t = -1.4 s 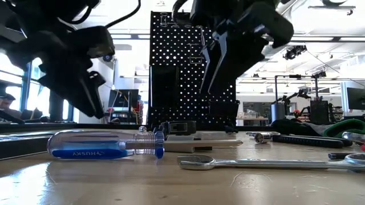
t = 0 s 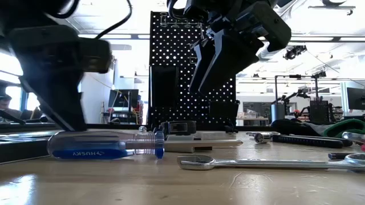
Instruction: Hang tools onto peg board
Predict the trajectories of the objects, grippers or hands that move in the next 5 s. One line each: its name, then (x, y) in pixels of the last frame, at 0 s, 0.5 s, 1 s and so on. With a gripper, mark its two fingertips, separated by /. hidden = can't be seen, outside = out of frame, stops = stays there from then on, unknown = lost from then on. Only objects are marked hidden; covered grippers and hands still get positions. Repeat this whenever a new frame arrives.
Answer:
black torpedo level: (30, 148) (39, 144) (48, 140) (56, 136) (56, 136) (56, 136) (57, 133) (79, 106) (115, 64) (139, 18) (148, 9)
robot's left gripper: (87, 130)/(89, 123) (114, 128)/(114, 132) (112, 100)/(117, 101) (93, 107)/(99, 111) (90, 111)/(107, 114) (88, 127)/(107, 128) (96, 128)/(104, 129) (129, 108)/(135, 106) (156, 50)/(162, 45) outside outside
robot's right gripper: (203, 91)/(194, 91) (202, 90)/(193, 90) (196, 85)/(188, 86) (195, 85)/(187, 85) (194, 84)/(186, 84) (194, 83)/(185, 83) (194, 84)/(186, 84) (195, 84)/(188, 85) (190, 52)/(184, 55) outside outside

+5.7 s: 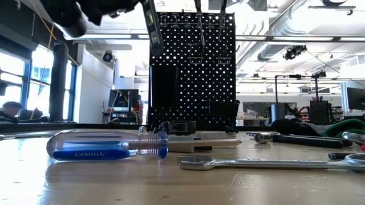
black torpedo level: (151, 21) (156, 28) (157, 32) (158, 35) (158, 40) (157, 46) (157, 52) (159, 60) (160, 67) (161, 72) (167, 76)
robot's left gripper: outside outside (154, 5)/(162, 2) (155, 9)/(162, 6) (156, 12)/(164, 10) (157, 18)/(164, 16) (153, 29)/(162, 27) (158, 38)/(166, 36) (160, 45)/(168, 43) (161, 51)/(171, 47) (161, 45)/(174, 42)
robot's right gripper: outside outside outside outside outside outside outside outside outside outside (206, 2)/(203, 9)

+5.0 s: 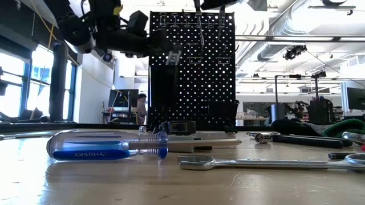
robot's left gripper: (161, 45)/(174, 42) (157, 32)/(169, 31) (152, 27)/(162, 26) (152, 53)/(157, 50) (158, 86)/(158, 84) (149, 97)/(141, 97) (138, 99)/(126, 99) (117, 105)/(101, 107) (93, 98)/(72, 100) (96, 95)/(76, 96) (101, 92)/(84, 95)
robot's right gripper: (206, 2)/(203, 9) (224, 24)/(220, 29) (244, 37)/(240, 41) (245, 74)/(238, 76) (257, 79)/(245, 82) (252, 97)/(243, 102) (224, 73)/(213, 82) (158, 82)/(150, 87) (125, 117)/(114, 119) (136, 139)/(125, 138) (135, 163)/(127, 159)

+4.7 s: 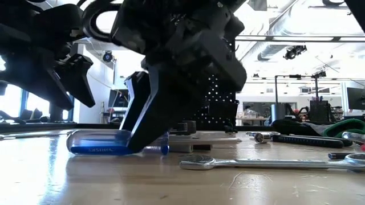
blue and clear Husky screwdriver: (146, 142) (129, 142) (134, 83) hidden hidden hidden hidden hidden hidden hidden hidden
robot's left gripper: (96, 95)/(77, 97) (103, 90)/(86, 93) (114, 56)/(105, 55) outside outside outside outside outside outside outside outside
robot's right gripper: (137, 146)/(127, 142) (133, 161)/(129, 159) (131, 87)/(127, 89) outside outside outside outside outside outside outside outside

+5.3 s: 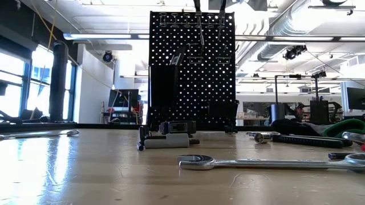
robot's right gripper: outside outside outside outside (217, 1)/(215, 6) (215, 13)/(214, 16) stops

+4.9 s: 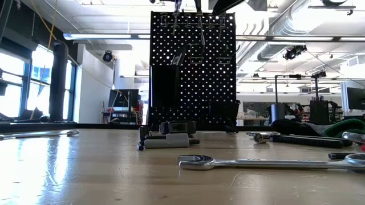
black and green screwdriver: hidden hidden hidden hidden hidden hidden hidden hidden (66, 93) (113, 33) hidden
robot's left gripper: outside outside outside outside (43, 32)/(6, 17) outside outside outside (58, 106)/(37, 113) outside outside
robot's right gripper: (216, 11)/(215, 15) (216, 11)/(215, 15) (215, 11)/(214, 14) (216, 11)/(214, 14) (216, 10)/(213, 13) (212, 5)/(210, 9) (211, 4)/(209, 9) (212, 4)/(209, 9) (214, 4)/(211, 9) (217, 4)/(213, 10) (215, 1)/(212, 8)

